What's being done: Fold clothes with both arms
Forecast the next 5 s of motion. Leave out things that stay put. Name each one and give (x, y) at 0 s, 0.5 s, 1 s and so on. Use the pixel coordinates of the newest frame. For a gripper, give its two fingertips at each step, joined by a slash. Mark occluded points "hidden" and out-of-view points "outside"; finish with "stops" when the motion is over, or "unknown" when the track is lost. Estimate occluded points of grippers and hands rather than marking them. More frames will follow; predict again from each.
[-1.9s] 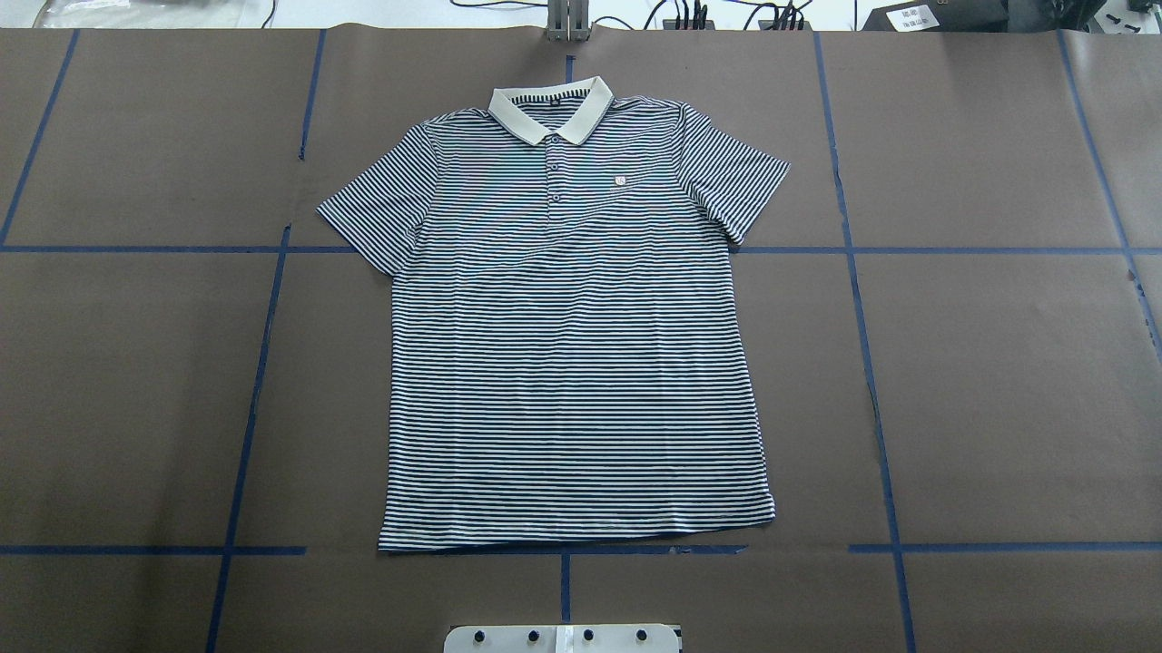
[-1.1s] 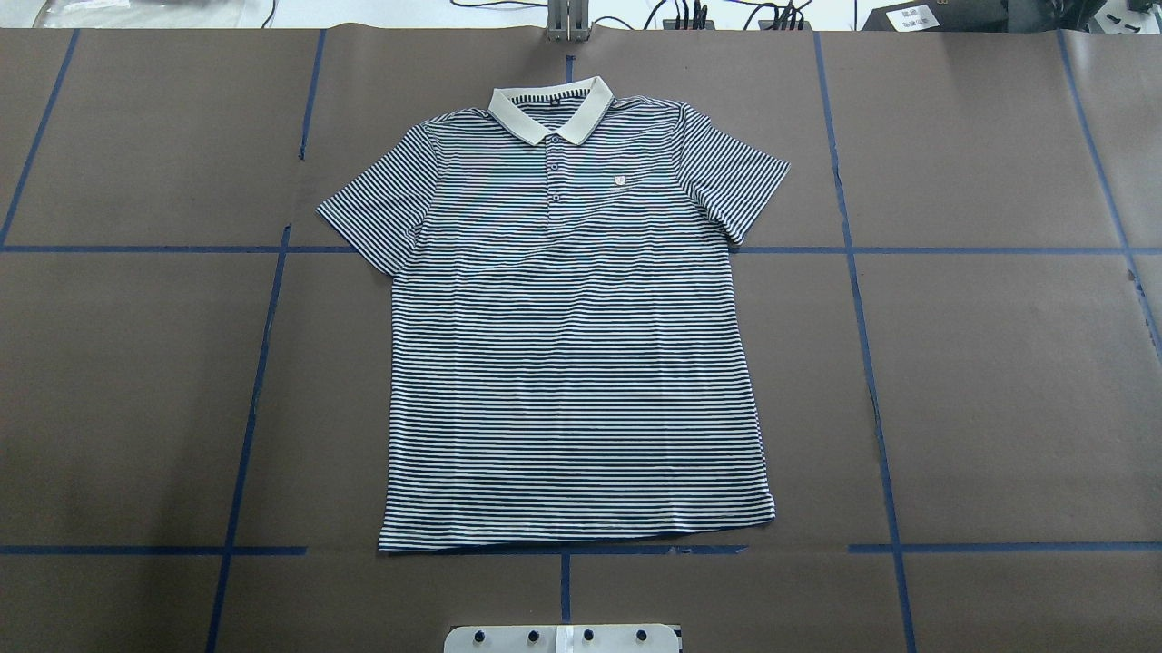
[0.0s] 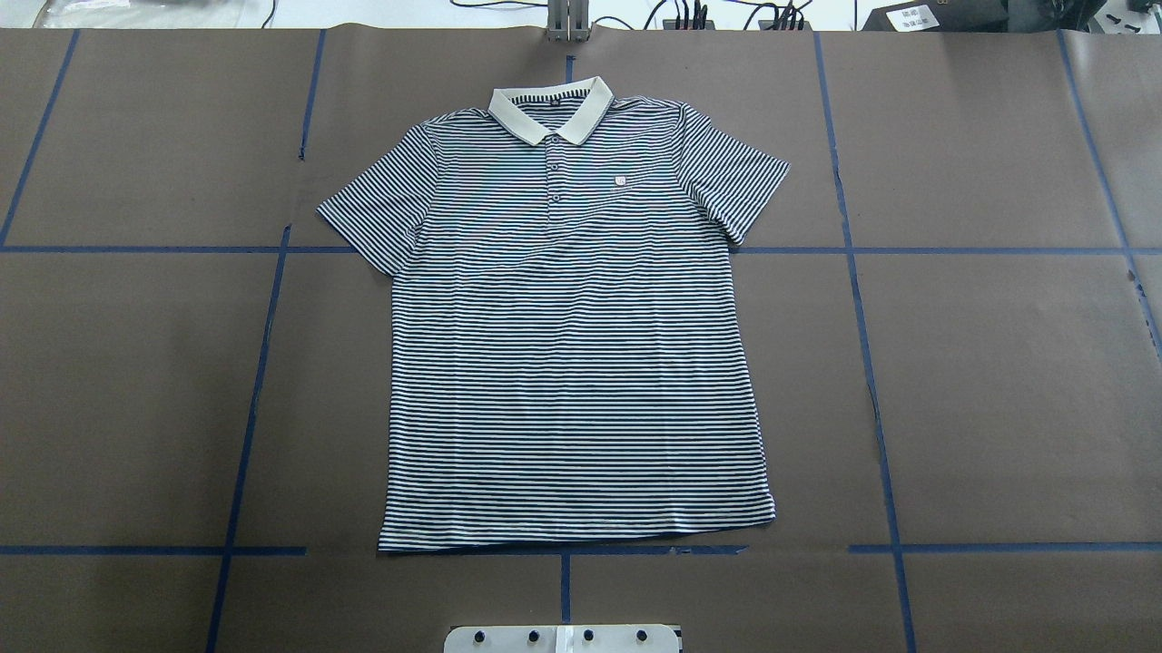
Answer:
robot's right gripper: outside (1073, 140)/(1133, 138) (852, 126)/(905, 133) (782, 142)/(826, 147) (763, 160)/(802, 163) (763, 168)/(799, 170) (763, 167)/(791, 169) (764, 165)/(782, 166) (765, 152)/(765, 152) (684, 142)/(684, 142) (619, 146)/(619, 146)

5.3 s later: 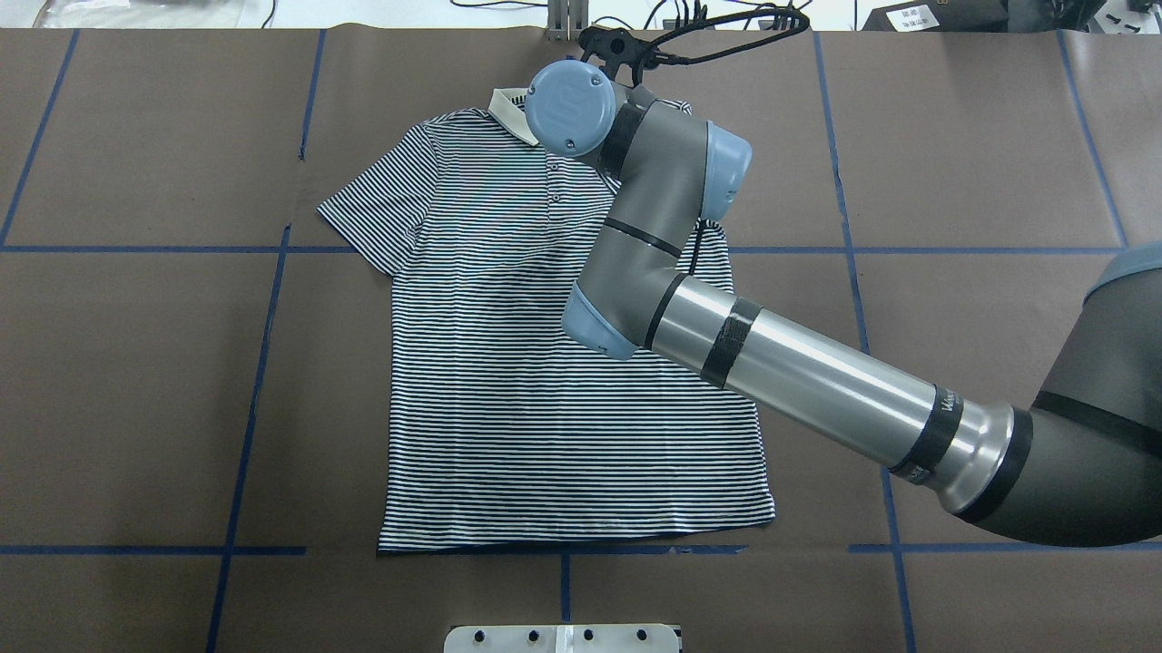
robot's left gripper: outside outside/(33, 137) (153, 128)/(207, 145) (265, 171)/(308, 171) (303, 194)/(341, 194) (312, 206)/(347, 206) (325, 203)/(338, 203) (360, 184)/(361, 184) (442, 192)/(443, 192) (482, 188)/(484, 188) (471, 188)/(517, 188)
robot's right gripper: (602, 141)/(624, 147) (639, 103)/(706, 112) (815, 92)/(883, 89) (867, 109)/(929, 103) (872, 112)/(935, 107) (875, 115)/(937, 110) (876, 116)/(938, 111) (877, 117)/(939, 112) (877, 116)/(939, 111) (875, 114)/(938, 110) (861, 122)/(924, 119)

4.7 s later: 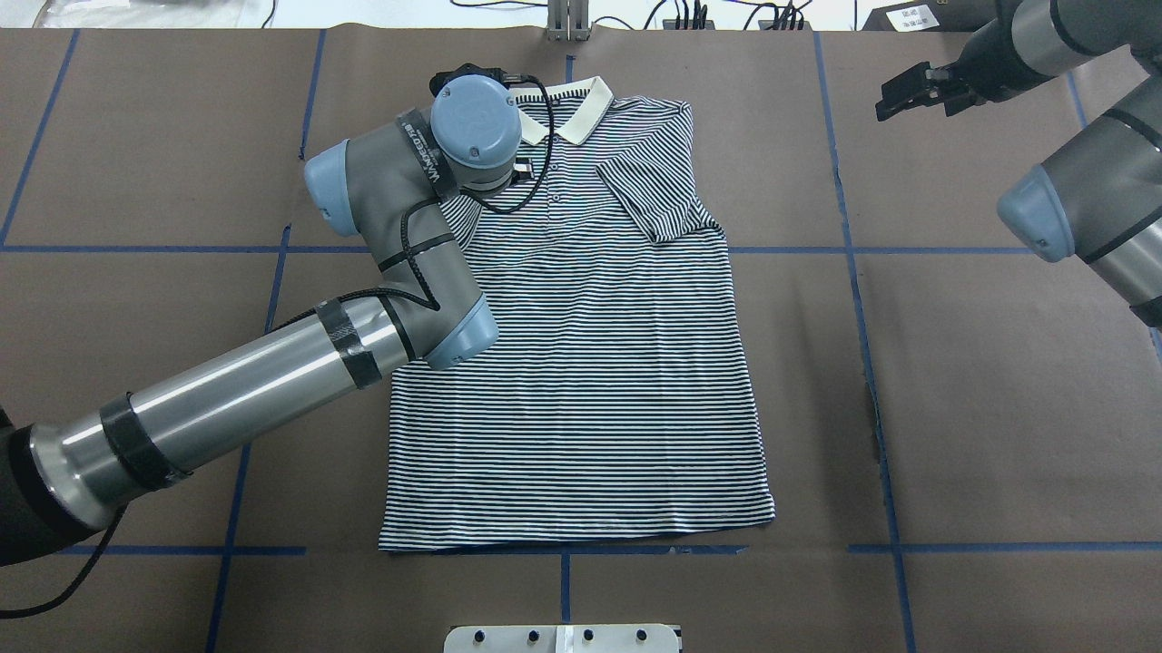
robot's left gripper: (485, 186)/(493, 185) (454, 197)/(518, 199) (415, 267)/(484, 271) (393, 402)/(462, 402) (377, 511)/(428, 508) (383, 536)/(419, 532) (378, 538)/(414, 534) (379, 540)/(411, 536) (398, 538)/(399, 538) (407, 538)/(409, 538) (416, 538)/(417, 538)
robot's right gripper: (874, 114)/(936, 109) (842, 136)/(905, 137) (759, 274)/(826, 279) (716, 404)/(775, 409) (729, 439)/(790, 443) (730, 440)/(792, 444) (731, 440)/(792, 444) (731, 440)/(792, 444) (730, 443)/(789, 447) (733, 470)/(776, 474) (740, 491)/(774, 494)

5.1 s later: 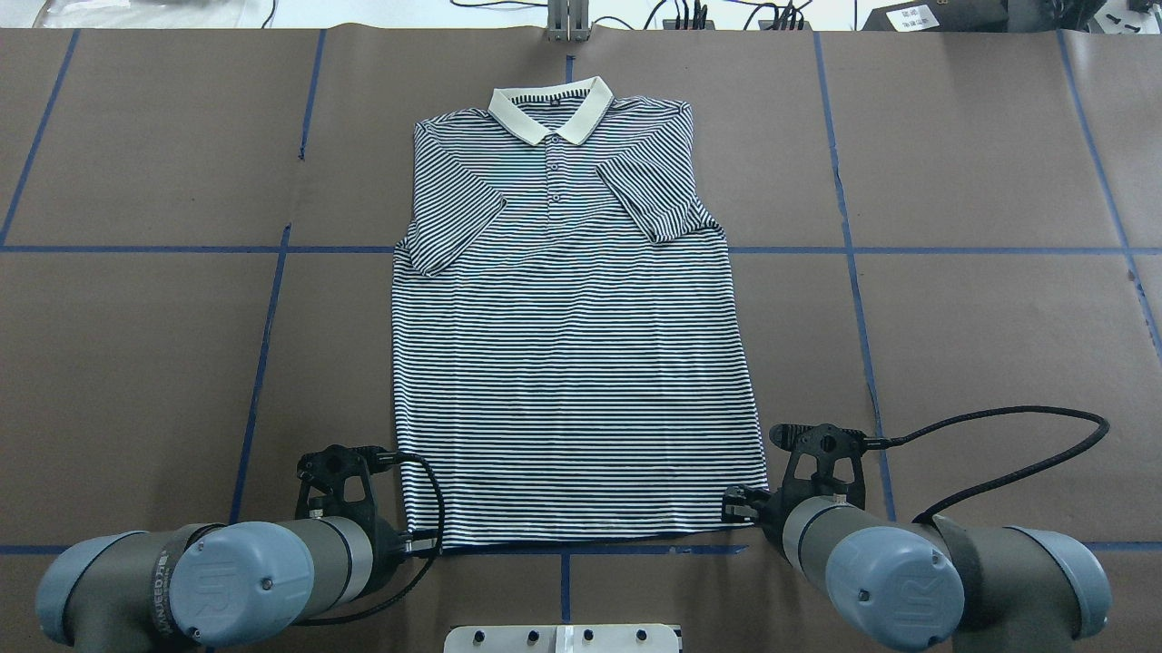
striped polo shirt: (568, 330) (568, 330) (568, 330) (568, 330) (569, 334) (569, 368) (567, 425) (559, 328) (557, 306) stops
robot's left gripper: (417, 538)/(418, 538) (419, 539)/(420, 538) (419, 539)/(420, 538) (419, 538)/(420, 538) (419, 537)/(420, 537) (367, 577)/(369, 577) (341, 548)/(343, 549) (339, 350)/(341, 351) (340, 251)/(341, 251) (363, 215)/(365, 215) (374, 212)/(376, 212)
robot's right gripper: (740, 491)/(775, 494) (744, 496)/(775, 498) (746, 499)/(774, 500) (755, 499)/(759, 500) (757, 497)/(758, 497) (794, 532)/(795, 532) (806, 529)/(808, 529) (764, 345)/(765, 345) (757, 231)/(758, 231) (716, 199)/(717, 199) (712, 197)/(713, 197)

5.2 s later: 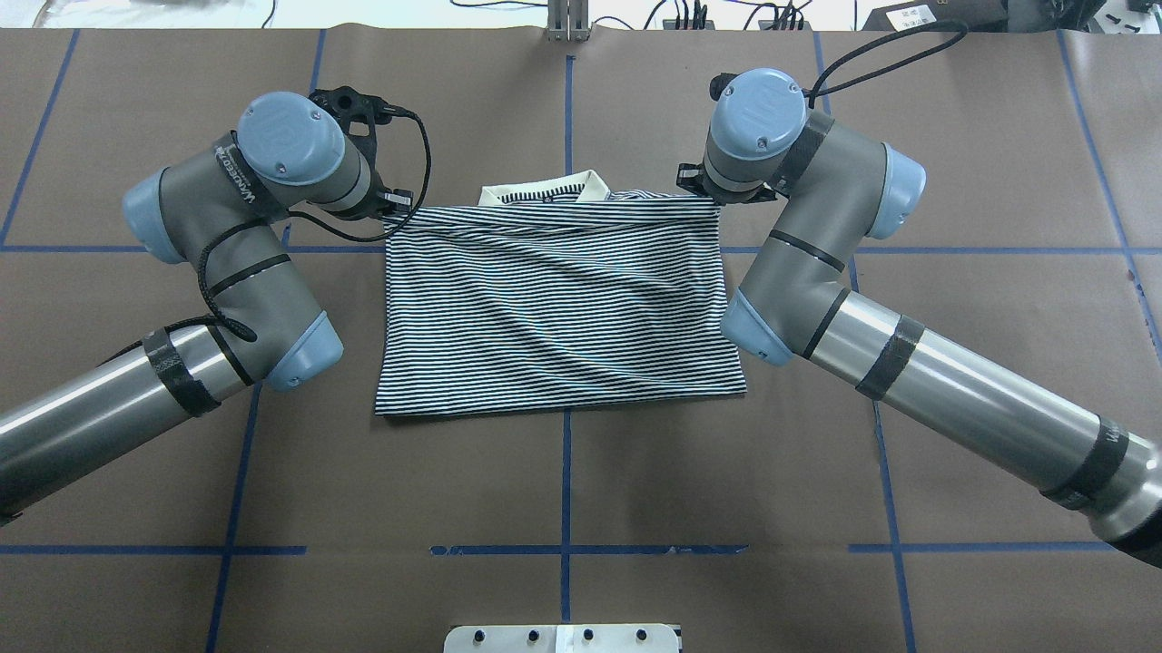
striped polo shirt: (557, 303) (557, 303) (557, 303) (557, 303) (557, 303) (557, 303) (557, 303) (556, 298) (532, 286) (497, 267) (465, 246)
robot's left gripper: (377, 212)/(379, 212) (378, 207)/(397, 210) (369, 255)/(434, 262) (373, 343)/(425, 346) (368, 373)/(407, 375) (372, 393)/(408, 395) (385, 397)/(397, 398) (388, 387)/(389, 387) (337, 298)/(337, 298) (297, 190)/(297, 190) (283, 121)/(286, 121)
robot's right gripper: (717, 199)/(718, 199) (704, 195)/(738, 199) (701, 185)/(765, 184) stops

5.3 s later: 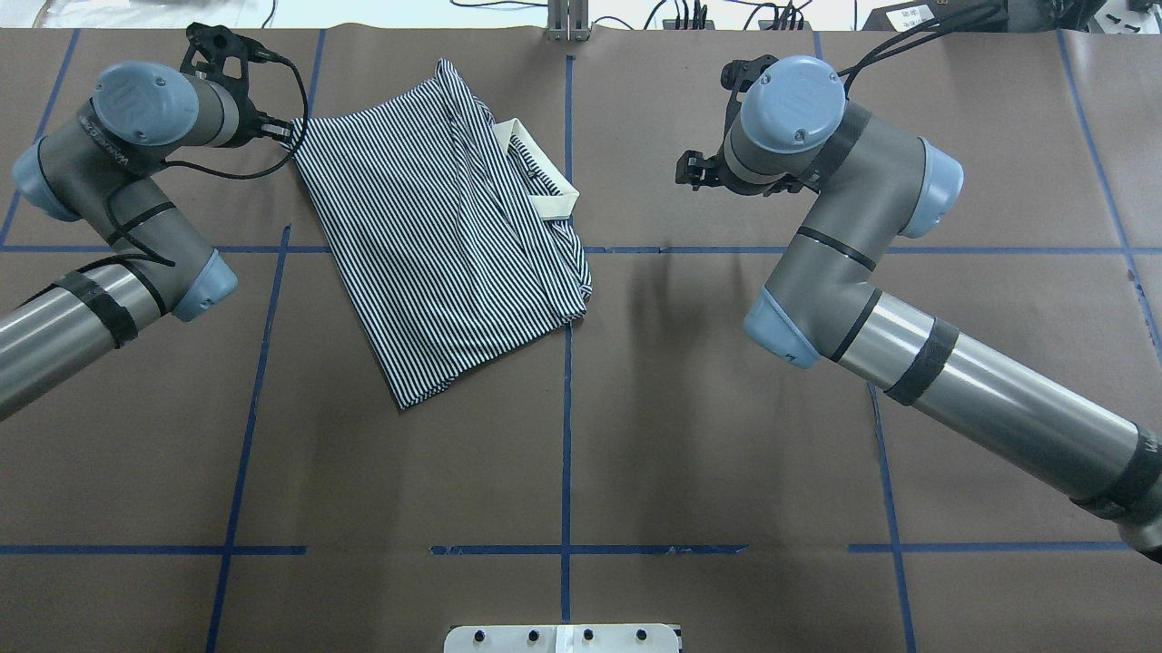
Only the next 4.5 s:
striped polo shirt: (443, 232) (443, 232) (443, 232) (443, 232) (444, 232) (468, 239) (525, 261) (552, 279) stops
robot's left gripper: (261, 124)/(278, 129) (248, 112)/(308, 132) (249, 112)/(308, 132) (248, 112)/(308, 132) (247, 113)/(306, 134) (251, 116)/(311, 136) (260, 120)/(319, 140) (272, 128)/(331, 148) stops
robot's right gripper: (692, 184)/(756, 190) (606, 177)/(661, 198) (551, 182)/(597, 207) (546, 191)/(585, 213) (553, 197)/(572, 208) (585, 212)/(589, 214) (652, 263)/(656, 265) (679, 309)/(683, 311) (658, 318)/(700, 329) (606, 375)/(675, 377)

